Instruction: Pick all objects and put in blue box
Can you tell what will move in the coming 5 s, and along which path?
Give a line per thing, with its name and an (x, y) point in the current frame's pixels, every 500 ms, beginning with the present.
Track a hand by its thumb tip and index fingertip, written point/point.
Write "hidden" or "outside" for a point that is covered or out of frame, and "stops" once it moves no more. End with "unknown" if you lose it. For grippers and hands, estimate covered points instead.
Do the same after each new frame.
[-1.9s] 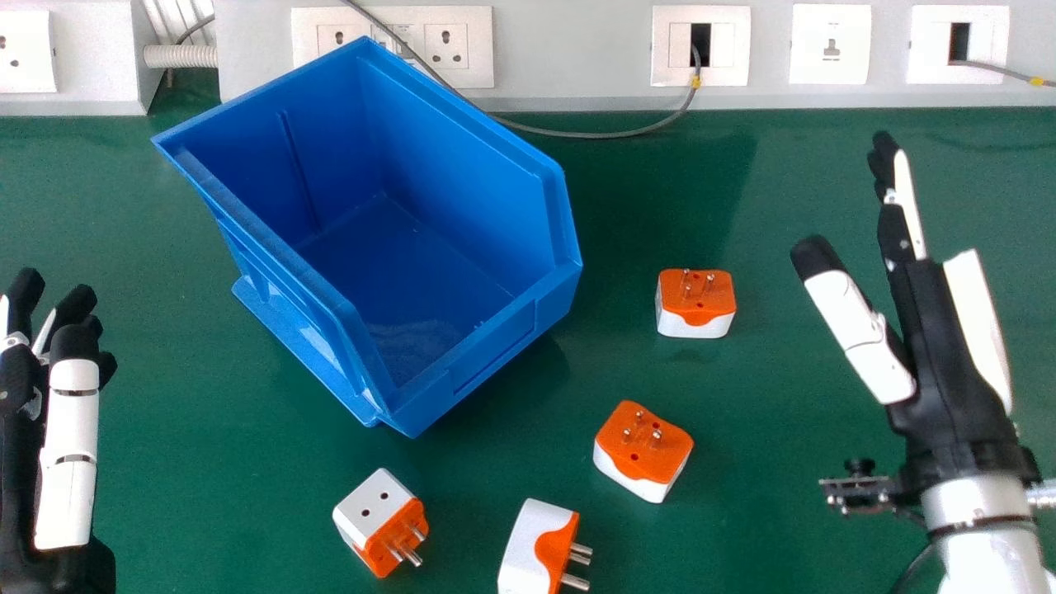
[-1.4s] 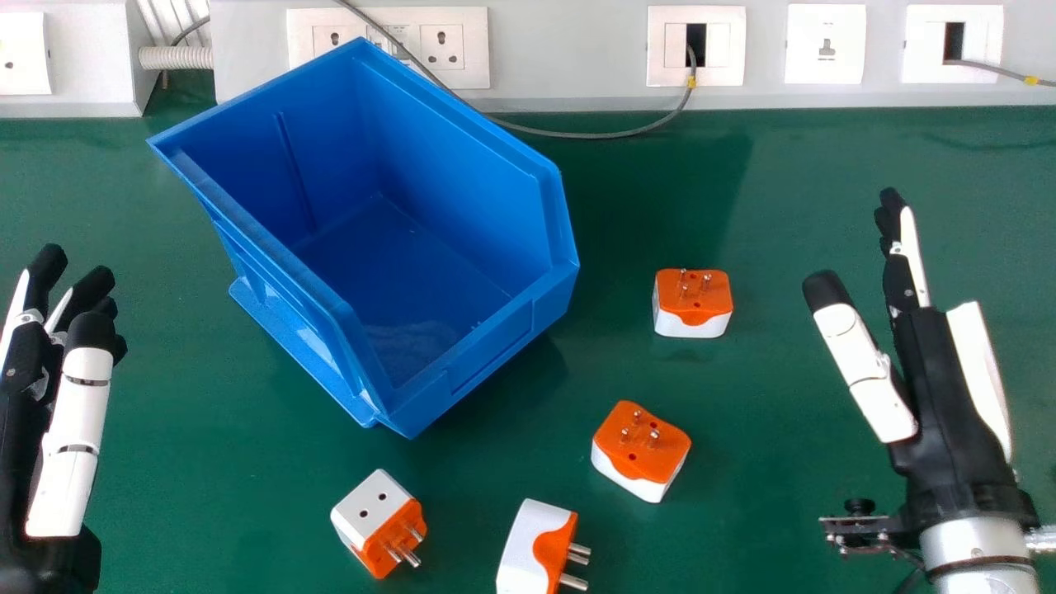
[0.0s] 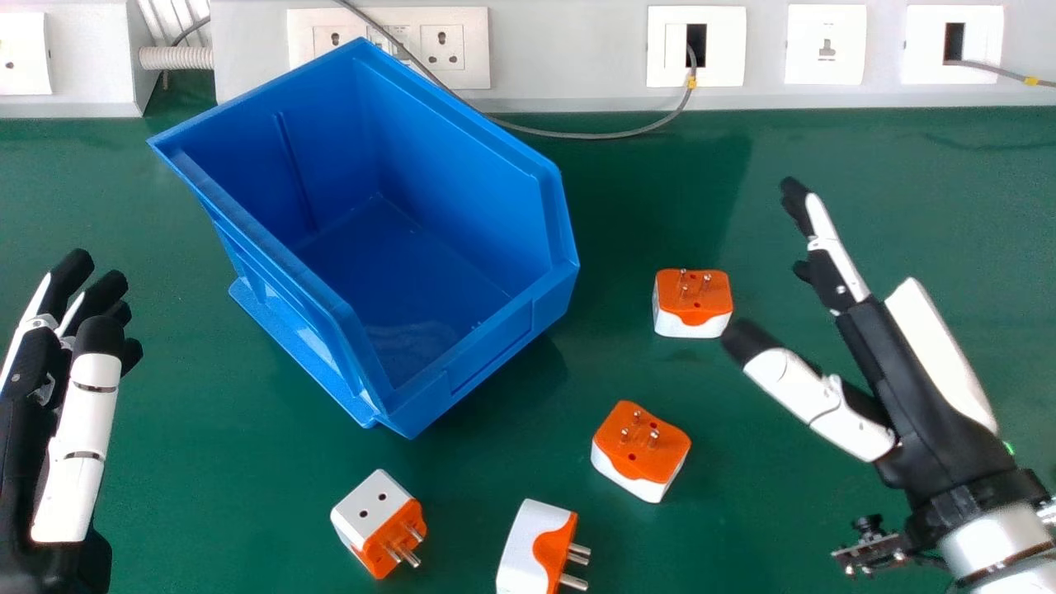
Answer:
right robot hand: (734, 333)/(790, 186) (669, 470)/(683, 260) (666, 529)/(636, 294) (672, 557)/(594, 346) (681, 576)/(571, 394) (701, 539)/(574, 382) (715, 513)/(571, 379) (718, 512)/(569, 394) (722, 510)/(569, 407) (723, 507)/(569, 414) (721, 510)/(571, 419)

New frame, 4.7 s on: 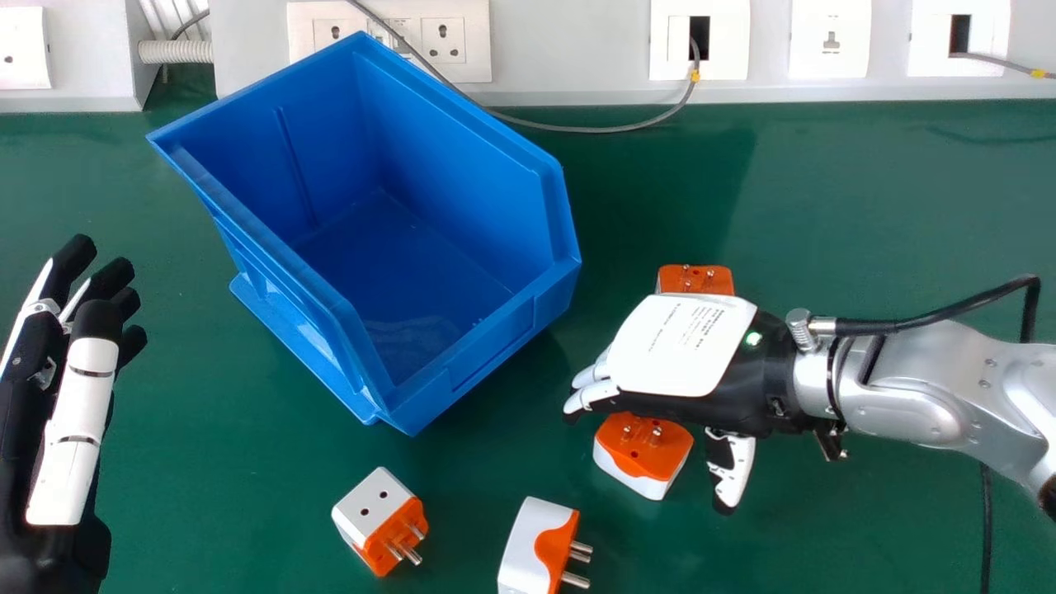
left robot hand: (99, 305)/(82, 243) (98, 301)/(77, 237) (99, 294)/(76, 228) (100, 280)/(73, 214) (102, 273)/(71, 207) (104, 268)/(68, 201) (102, 265)/(63, 198) (92, 262)/(49, 196) (84, 262)/(46, 198) stops
right robot hand: (723, 505)/(569, 416) (720, 513)/(572, 421) (715, 516)/(571, 422) (711, 509)/(573, 421) (706, 506)/(573, 420) (701, 505)/(571, 419) (702, 510)/(577, 427) (694, 506)/(574, 426) (688, 505)/(583, 431) stops

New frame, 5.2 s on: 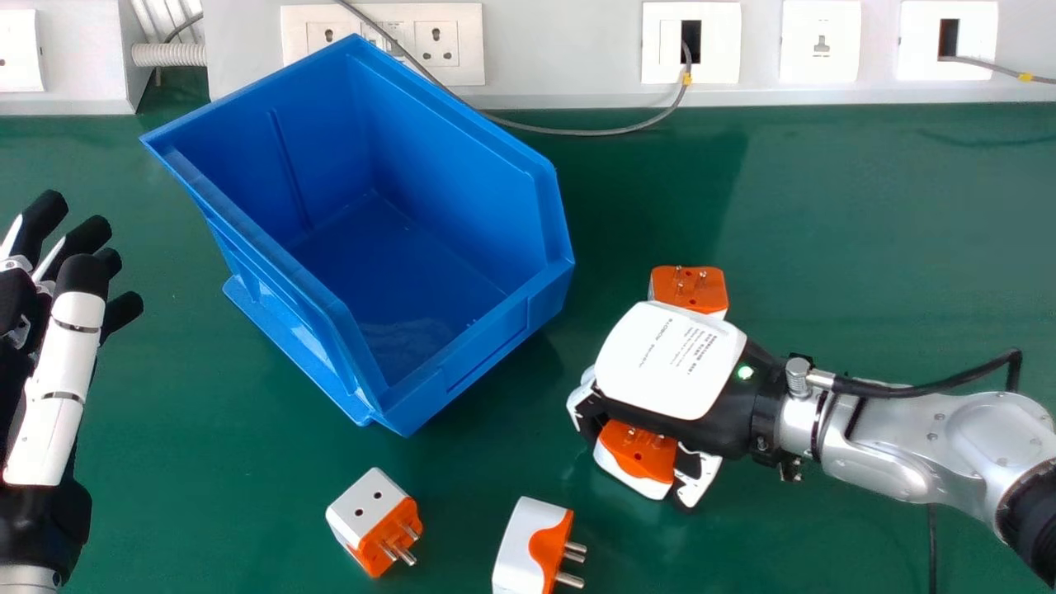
orange and white plug adapter: (639, 452) (627, 444) (634, 427) (628, 394) (559, 340) (469, 264) (421, 223) (406, 219) (409, 234) (413, 252) (417, 261)
left robot hand: (84, 261)/(54, 198) (93, 262)/(56, 198) (95, 263)/(51, 199) (99, 264)/(53, 201) (99, 264)/(51, 201) (104, 256)/(54, 195) (101, 252)/(50, 193) (102, 256)/(59, 195) (105, 258)/(66, 194) (110, 255)/(77, 189) (112, 253)/(80, 187)
right robot hand: (681, 502)/(586, 432) (667, 497)/(572, 424) (671, 486)/(577, 403) (661, 463)/(568, 366) (584, 416)/(498, 307) (493, 337)/(411, 233) (446, 290)/(376, 190) (431, 279)/(363, 180) (440, 289)/(364, 194) (444, 306)/(366, 215) (445, 313)/(372, 226)

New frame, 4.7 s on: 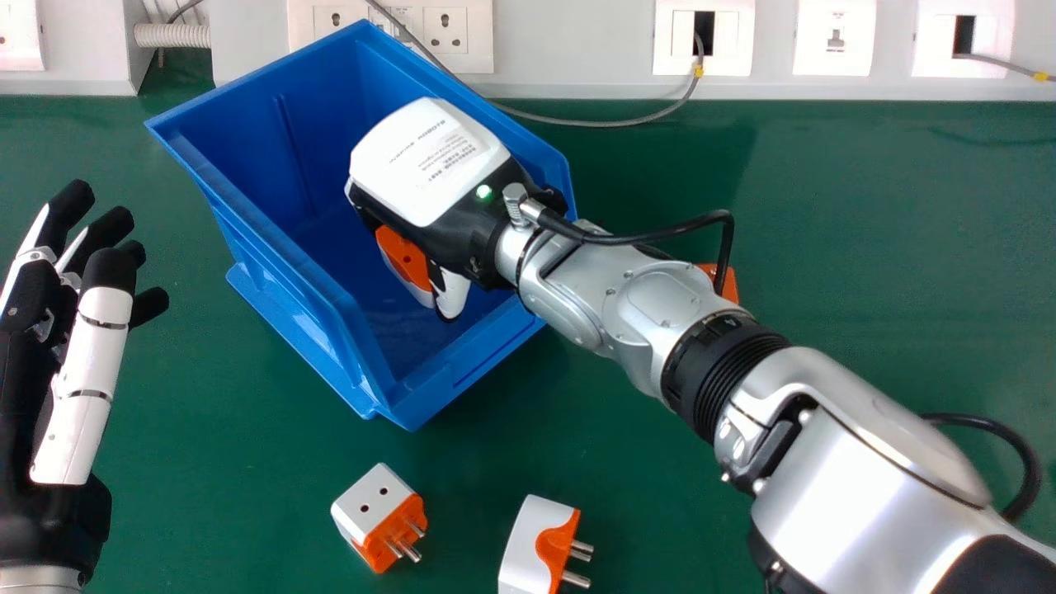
orange and white plug adapter: (417, 259) (416, 263) (417, 271) (420, 283) (422, 295) stops
left robot hand: (112, 254)/(81, 188) (112, 252)/(80, 186) (113, 251)/(79, 186) (113, 252)/(77, 187) (114, 252)/(76, 188) (113, 240)/(71, 178) (114, 236)/(78, 173) (121, 246)/(99, 185) (127, 254)/(111, 199) (120, 260)/(106, 200) (119, 258)/(101, 195)
right robot hand: (447, 314)/(370, 223) (444, 312)/(373, 227) (437, 307)/(366, 221) (429, 299)/(353, 207) (421, 290)/(339, 193) (410, 263)/(322, 141) (436, 273)/(347, 119) (514, 366)/(445, 184) (577, 467)/(546, 272) (605, 477)/(595, 287) (617, 486)/(617, 297)

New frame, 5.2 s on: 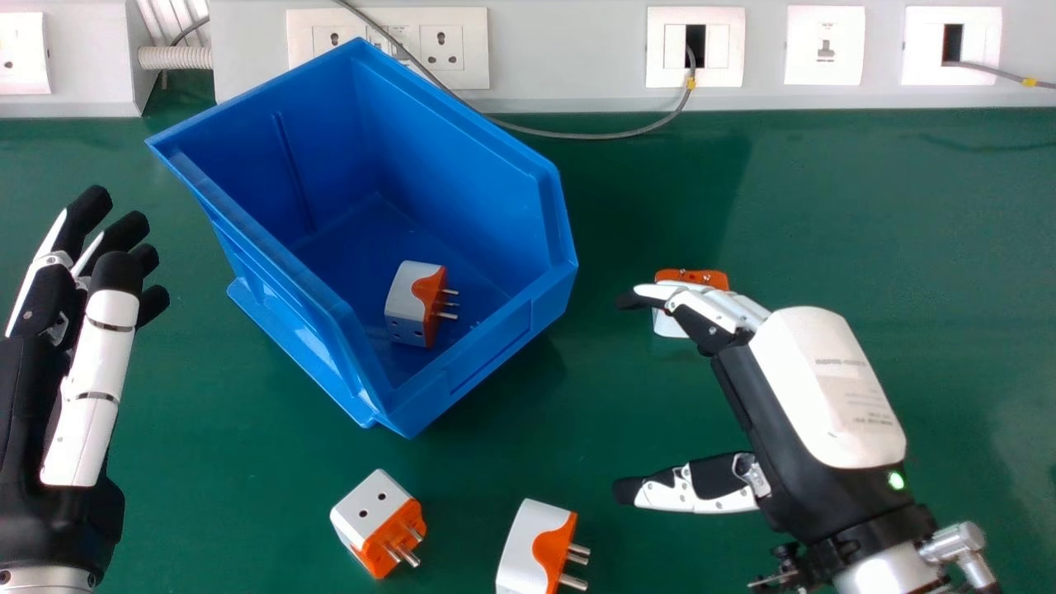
left robot hand: (119, 257)/(99, 193) (111, 269)/(82, 205) (99, 297)/(48, 231) (99, 302)/(50, 246) (98, 297)/(54, 241) (98, 293)/(58, 237) (97, 289)/(61, 233) (96, 287)/(61, 229) (95, 284)/(60, 226) (98, 283)/(62, 219) (99, 279)/(64, 215)
right robot hand: (622, 490)/(625, 300) (658, 436)/(680, 256) (683, 398)/(703, 210) (686, 370)/(705, 196) (690, 377)/(696, 219) (694, 384)/(687, 241) (700, 380)/(679, 249) (710, 362)/(674, 237) (723, 362)/(668, 244) (732, 361)/(658, 253) (738, 360)/(659, 255)

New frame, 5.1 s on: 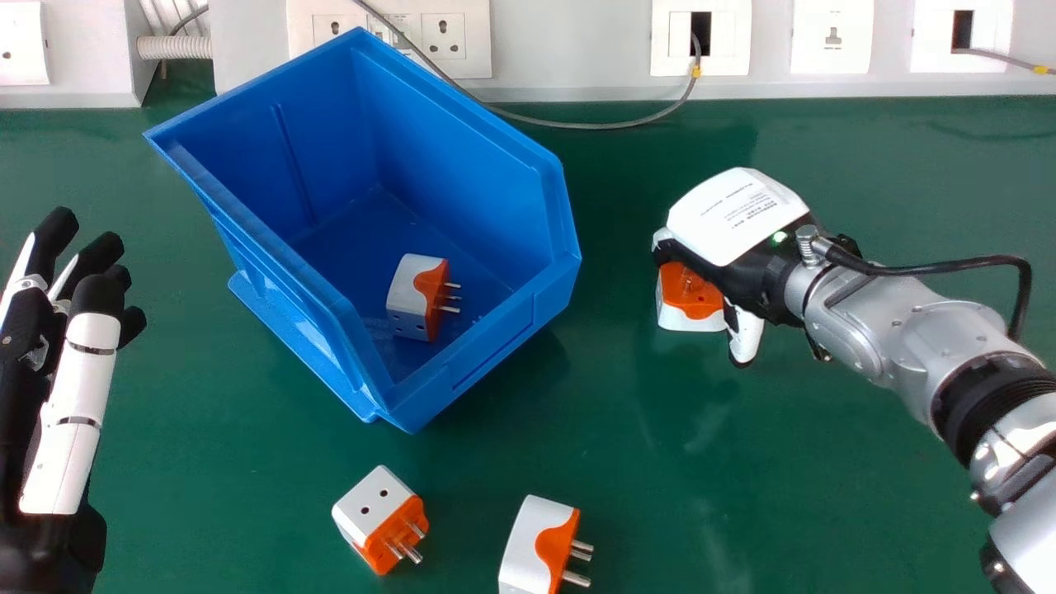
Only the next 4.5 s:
left robot hand: (99, 279)/(64, 214) (101, 271)/(66, 205) (98, 267)/(56, 201) (89, 269)/(41, 203) (82, 268)/(37, 204) (81, 266)/(35, 203) (76, 266)/(27, 205) (70, 267)/(18, 207) (61, 270)/(7, 209) (49, 271)/(1, 213)
right robot hand: (739, 360)/(660, 256) (733, 363)/(655, 259) (728, 365)/(647, 277) (733, 352)/(651, 270) (729, 324)/(661, 220) (716, 333)/(666, 214) (710, 341)/(668, 220) (705, 347)/(670, 226) (706, 369)/(669, 254) (704, 382)/(667, 269)

